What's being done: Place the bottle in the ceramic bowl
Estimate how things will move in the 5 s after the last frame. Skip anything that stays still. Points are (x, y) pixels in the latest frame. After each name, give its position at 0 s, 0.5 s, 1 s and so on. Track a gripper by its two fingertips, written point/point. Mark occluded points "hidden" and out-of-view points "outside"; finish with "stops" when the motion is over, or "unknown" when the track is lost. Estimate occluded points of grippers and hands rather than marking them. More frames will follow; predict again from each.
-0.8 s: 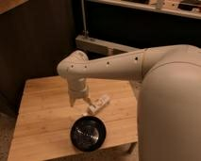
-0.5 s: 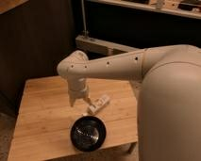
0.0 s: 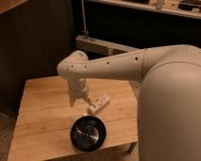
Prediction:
robot's right gripper: (71, 104)/(90, 102) (71, 104)/(90, 102) (71, 104)/(90, 102) (75, 101)/(94, 100) (90, 92)/(108, 95) (99, 95)/(114, 103) (97, 94)/(111, 102) (92, 94)/(107, 101) (91, 97)/(106, 104) (90, 100)/(104, 106) (92, 102)/(100, 105)

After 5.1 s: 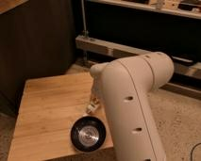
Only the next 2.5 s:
small white bottle: (95, 104) (91, 101) (87, 96) (87, 105) (88, 116) (89, 124)
robot's right gripper: (93, 101)/(99, 104) (92, 97)/(93, 97) (90, 91)/(91, 91) (89, 98)/(90, 98) (90, 110)/(93, 110) (83, 117)/(99, 117)

